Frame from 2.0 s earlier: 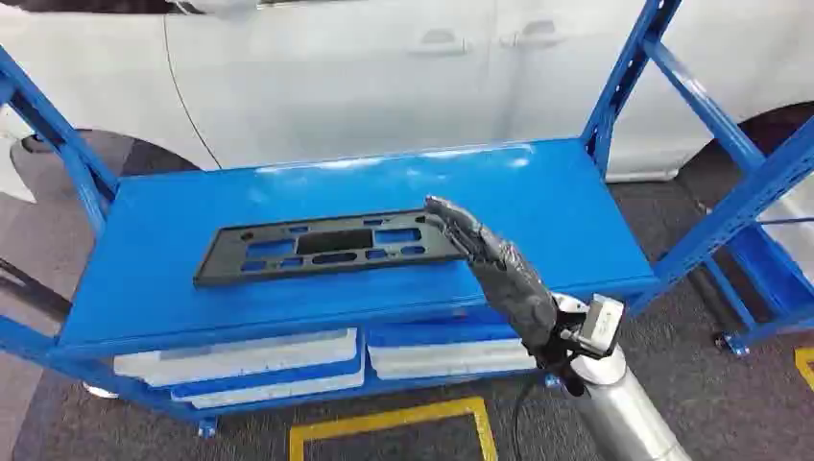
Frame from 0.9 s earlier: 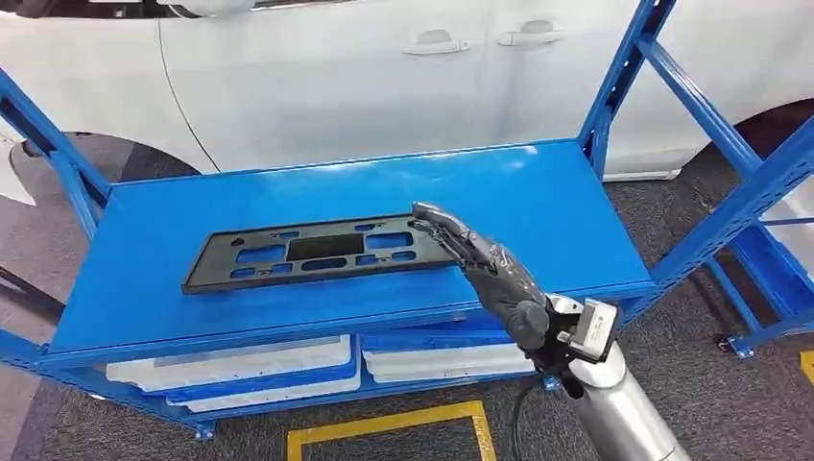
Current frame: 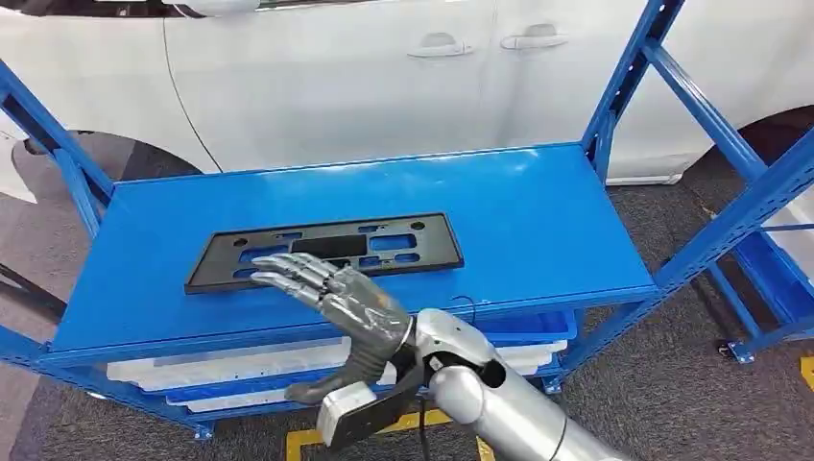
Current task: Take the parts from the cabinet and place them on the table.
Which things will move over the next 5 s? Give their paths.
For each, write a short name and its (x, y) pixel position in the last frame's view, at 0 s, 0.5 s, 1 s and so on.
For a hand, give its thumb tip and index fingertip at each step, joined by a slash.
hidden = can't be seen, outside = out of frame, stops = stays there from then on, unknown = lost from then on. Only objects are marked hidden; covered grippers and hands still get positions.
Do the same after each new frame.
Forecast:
black license plate bracket: (327, 251) (305, 253) (320, 250) (318, 251) (317, 252) (317, 253) (324, 252) (303, 259) (320, 262) (314, 271) (308, 280)
right robot hand: (287, 394)/(251, 276) (237, 374)/(159, 309) (282, 329)/(221, 270) (319, 307)/(270, 256) (339, 296)/(298, 249) (350, 292)/(312, 246) (354, 290)/(319, 245) (352, 290)/(317, 245) (351, 292)/(315, 247) (349, 295)/(313, 250) (346, 297)/(310, 253)

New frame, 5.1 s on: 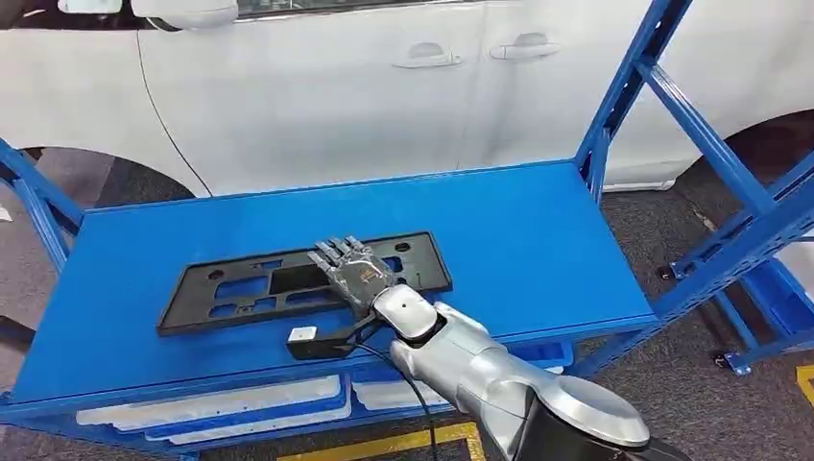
black license plate bracket: (307, 281) (295, 284) (269, 276) (191, 222) (422, 88) (513, 110) (550, 176) (588, 242) (586, 256) (592, 248) (593, 244)
right robot hand: (346, 298)/(309, 253) (340, 300)/(308, 268) (326, 293)/(299, 268) (285, 246)/(260, 213) (431, 142)/(391, 144) (487, 176)/(449, 177) (509, 247)/(478, 236) (532, 318)/(506, 295) (535, 330)/(509, 305) (537, 325)/(511, 300) (537, 322)/(511, 298)

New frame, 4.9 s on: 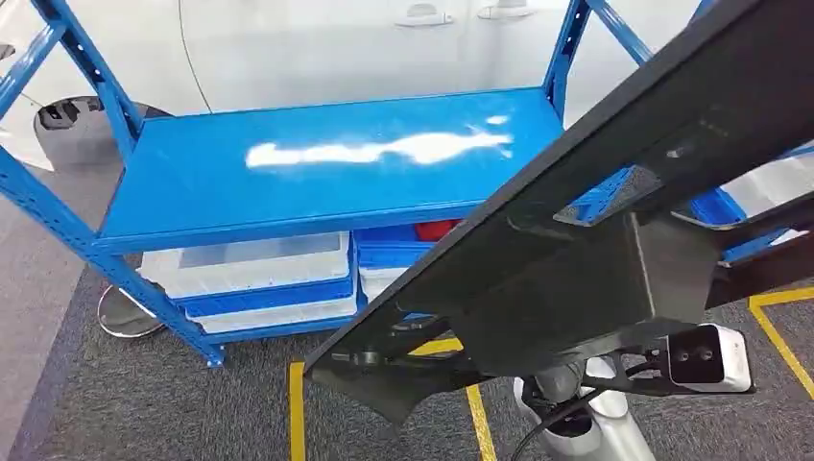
black license plate bracket: (593, 242) (593, 251) (584, 239) (573, 227) (560, 227) (577, 223) (612, 237) (630, 232) (632, 244) (637, 254) (636, 242)
right robot hand: (537, 321)/(511, 297) (537, 328)/(511, 303) (510, 340)/(497, 312) (502, 339)/(496, 308) (484, 349)/(484, 315) (492, 346)/(494, 314) (523, 351)/(523, 318) (548, 339)/(548, 307) (555, 346)/(555, 314) (564, 351)/(563, 319) (562, 339)/(562, 308)

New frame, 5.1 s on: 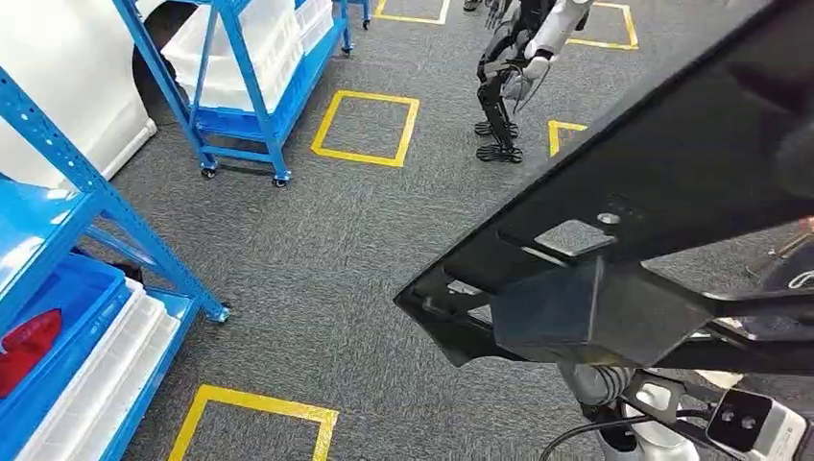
black license plate bracket: (635, 237) (636, 229) (626, 242) (628, 224) (630, 210) (621, 207) (613, 203) (605, 200) (602, 196) (604, 190) (602, 189)
right robot hand: (560, 335)/(560, 303) (551, 332)/(553, 301) (537, 348)/(539, 316) (538, 340)/(543, 308) (557, 334)/(562, 302) (551, 331)/(559, 299) (544, 328)/(555, 296) (539, 325)/(552, 293) (538, 322)/(552, 290) stops
person's left hand: outside outside outside outside (505, 90)/(500, 106) (443, 87)/(440, 103) (382, 84)/(380, 100) (312, 86)/(314, 103) (243, 96)/(248, 114) (180, 111)/(188, 131) (100, 141)/(113, 161)

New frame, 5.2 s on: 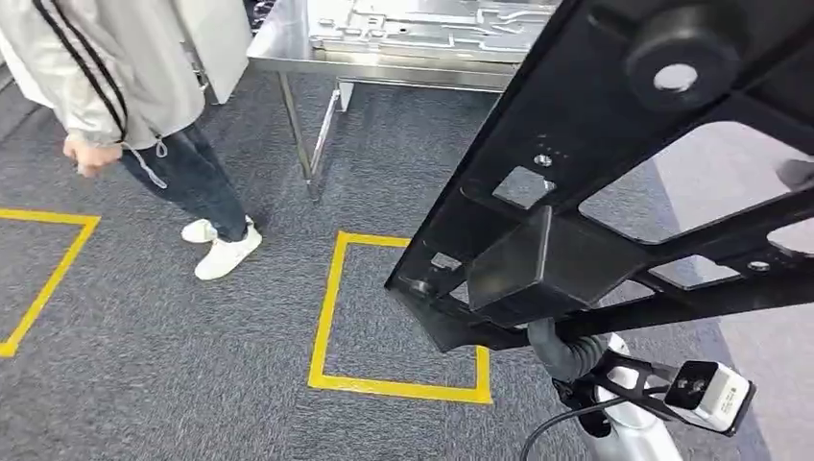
black license plate bracket: (602, 188) (596, 186) (590, 183) (582, 180) (573, 181) (569, 184) (573, 189) (575, 190) (576, 190) (578, 190) (584, 188)
right robot hand: (537, 315)/(556, 284) (534, 312)/(557, 282) (530, 309)/(559, 280) (527, 304)/(560, 276) (522, 305)/(557, 277) (519, 308)/(556, 280) (521, 314)/(558, 284) stops
person's left hand: (67, 153)/(83, 173) (44, 174)/(54, 193) (21, 195)/(25, 212) (3, 216)/(1, 232) (3, 209)/(1, 223) (3, 205)/(4, 219) (3, 209)/(8, 223) (3, 219)/(5, 233) (3, 232)/(2, 246) (3, 232)/(4, 246) outside

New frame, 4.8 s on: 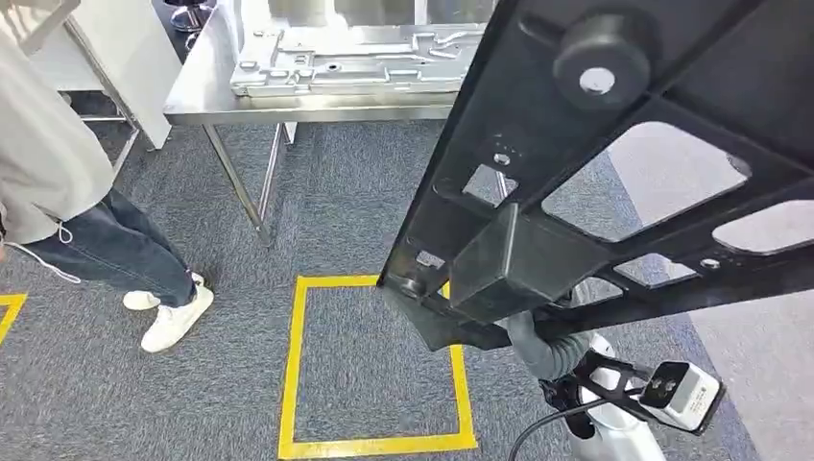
black license plate bracket: (576, 186) (595, 192) (610, 182) (598, 188) (582, 166) (548, 157) (495, 169) (488, 175) (492, 178) (496, 180) (499, 182)
right robot hand: (518, 312)/(557, 283) (527, 322)/(560, 292) (535, 316)/(567, 287) (532, 318)/(565, 289) (527, 298)/(567, 274) (506, 285)/(541, 258) (481, 299)/(510, 264) (479, 305)/(508, 268) (481, 312)/(511, 276) (483, 319)/(514, 285) (485, 325)/(516, 292)

